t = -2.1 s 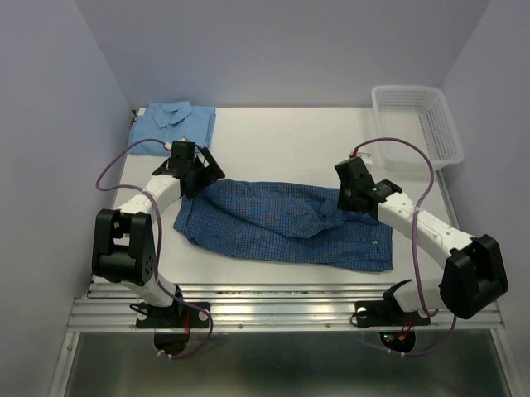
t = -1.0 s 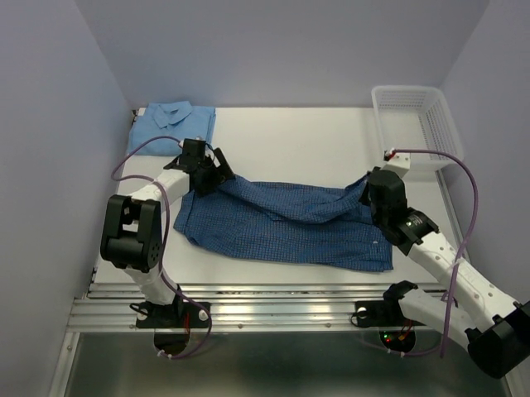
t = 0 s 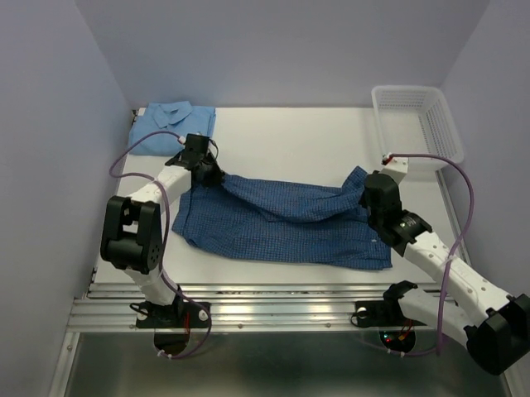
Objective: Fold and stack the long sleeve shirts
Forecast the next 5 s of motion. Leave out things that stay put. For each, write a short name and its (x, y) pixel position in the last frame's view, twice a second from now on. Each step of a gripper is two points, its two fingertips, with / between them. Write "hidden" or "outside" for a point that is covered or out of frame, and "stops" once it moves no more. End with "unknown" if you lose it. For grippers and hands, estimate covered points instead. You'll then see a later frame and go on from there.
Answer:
robot's left gripper: (223, 180)/(223, 180) (217, 191)/(217, 191) (215, 199)/(222, 194) (210, 194)/(228, 183) (205, 190)/(227, 177) (198, 176)/(221, 163) (202, 181)/(225, 168) (205, 184)/(227, 172) (242, 205)/(267, 204) (263, 216)/(287, 221) (270, 210)/(276, 211)
robot's right gripper: (370, 186)/(370, 186) (373, 187)/(373, 187) (378, 207)/(379, 207) (379, 180)/(381, 181) (347, 187)/(375, 192) (355, 203)/(381, 212) (345, 216)/(369, 229) (355, 195)/(355, 195) (352, 159)/(352, 159) (348, 161)/(348, 161) (348, 162)/(348, 162)

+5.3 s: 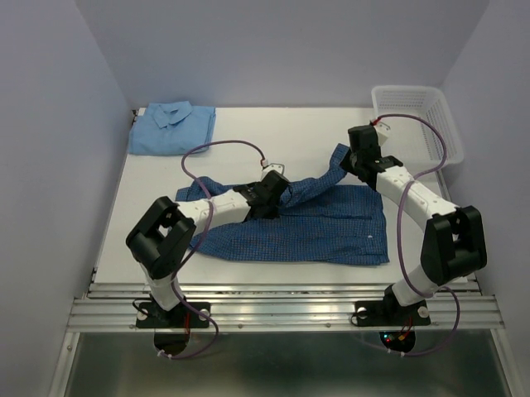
dark blue checked shirt: (286, 220) (287, 220) (284, 226) (283, 227) (282, 227) (282, 225) (281, 219) (280, 213) (262, 216) (270, 222) (272, 221)
robot's left gripper: (271, 212)/(271, 212) (270, 221)/(270, 221) (245, 245)/(272, 248) (221, 197)/(248, 190) (216, 187)/(239, 176) (220, 193)/(242, 184) (206, 210)/(227, 198) (232, 168)/(253, 159) (274, 139)/(293, 132) (261, 135)/(284, 129) (205, 199)/(226, 184)
robot's right gripper: (348, 162)/(348, 162) (360, 171)/(360, 171) (362, 215)/(387, 229) (349, 194)/(374, 204) (330, 205)/(354, 213) (329, 199)/(353, 207) (331, 198)/(355, 206) (332, 202)/(356, 211) (299, 226)/(321, 230) (308, 204)/(333, 206) (276, 196)/(298, 193)

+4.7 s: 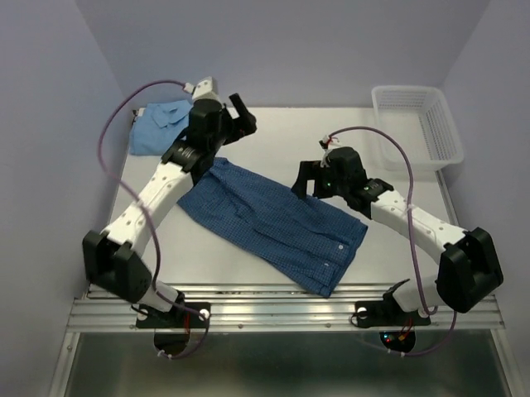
dark blue checked shirt: (274, 223) (271, 220) (298, 218) (305, 191) (304, 189) (304, 189) (304, 190) (307, 188) (309, 164) (308, 153) (307, 154)
robot's left gripper: (228, 130)/(254, 120) (206, 225)/(227, 209) (256, 180)/(277, 170) (284, 149)/(304, 143) (262, 134)/(285, 127) (232, 207)/(256, 200) (253, 240)/(260, 237) (266, 249)/(266, 249) (275, 183)/(275, 183) (280, 138)/(280, 138) (274, 144)/(279, 143)
robot's right gripper: (292, 189)/(315, 186) (276, 198)/(297, 195) (307, 217)/(330, 218) (302, 221)/(324, 220) (309, 211)/(333, 210) (317, 248)/(340, 252) (317, 257)/(335, 262) (332, 264)/(332, 264) (342, 201)/(342, 201) (346, 160)/(346, 160) (331, 159)/(341, 162)

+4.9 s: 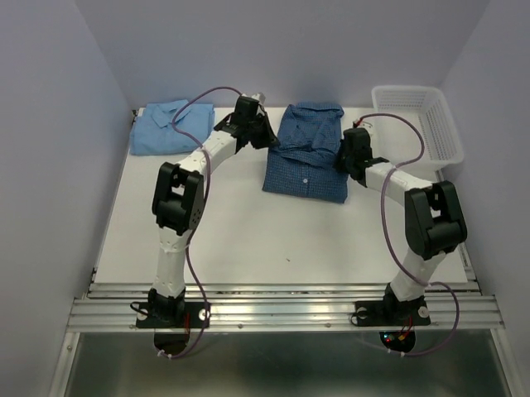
dark blue checked shirt: (307, 154) (307, 154) (307, 154) (307, 154) (307, 154) (307, 158) (307, 183) (296, 184) (284, 179) stops
robot's left gripper: (278, 142)/(278, 142) (261, 145)/(282, 140) (245, 172)/(267, 166) (247, 179)/(268, 173) (257, 184)/(275, 179) (272, 186)/(272, 186) (265, 208)/(265, 208) (247, 215)/(247, 215) (218, 170)/(239, 162) (225, 192)/(245, 182) (244, 205)/(250, 200)
robot's right gripper: (337, 161)/(339, 162) (320, 151)/(343, 155) (302, 162)/(323, 165) (310, 136)/(332, 140) (319, 185)/(340, 192) (326, 191)/(337, 196) (328, 226)/(330, 227) (319, 253)/(337, 260) (320, 217)/(340, 221) (317, 201)/(338, 204) (314, 193)/(334, 196)

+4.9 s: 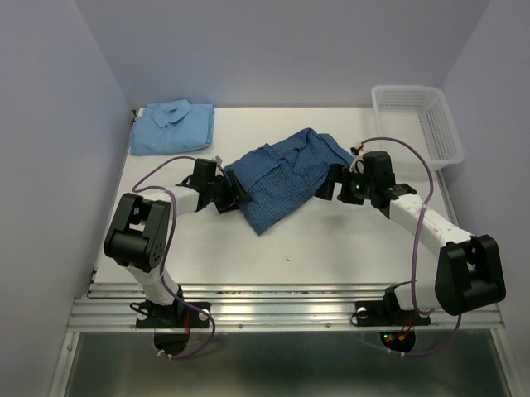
dark blue checked shirt: (282, 178) (275, 180) (268, 183) (247, 193) (233, 200) (240, 196) (247, 189) (251, 183) (253, 181) stops
robot's left gripper: (239, 206)/(251, 198) (249, 205)/(249, 205) (233, 205)/(233, 205) (231, 181)/(232, 181) (233, 179)/(233, 178) (245, 181)/(246, 181) (260, 167)/(272, 163) (274, 143)/(298, 139) (234, 134)/(256, 127) (248, 150)/(269, 145) (244, 155)/(265, 150)
robot's right gripper: (314, 194)/(334, 197) (307, 180)/(313, 181) (265, 184)/(267, 183) (237, 217)/(238, 216) (242, 214)/(244, 213) (273, 198)/(277, 197) (293, 199)/(299, 199) (287, 188)/(312, 184) (252, 177)/(273, 170) (276, 178)/(297, 179) (277, 178)/(297, 179)

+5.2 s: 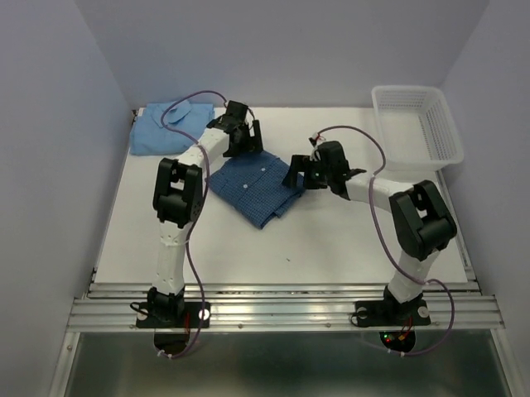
dark blue checked shirt: (257, 187) (258, 189) (261, 187) (264, 186) (267, 184) (270, 182) (276, 187) (282, 191) (301, 185) (316, 178) (307, 161)
robot's left gripper: (238, 155)/(260, 151) (251, 153)/(276, 159) (270, 181)/(290, 191) (276, 191)/(295, 201) (280, 190)/(300, 203) (287, 193)/(287, 193) (289, 192)/(289, 192) (304, 187)/(304, 187) (331, 164)/(331, 164) (307, 164)/(307, 164) (308, 142)/(309, 141)
robot's right gripper: (282, 183)/(302, 183) (307, 178)/(330, 176) (312, 185)/(337, 183) (313, 187)/(338, 184) (316, 187)/(341, 184) (319, 185)/(345, 184) (324, 188)/(350, 189) (347, 182)/(372, 193) (365, 181)/(390, 195) (366, 177)/(392, 191) (344, 179)/(370, 186)

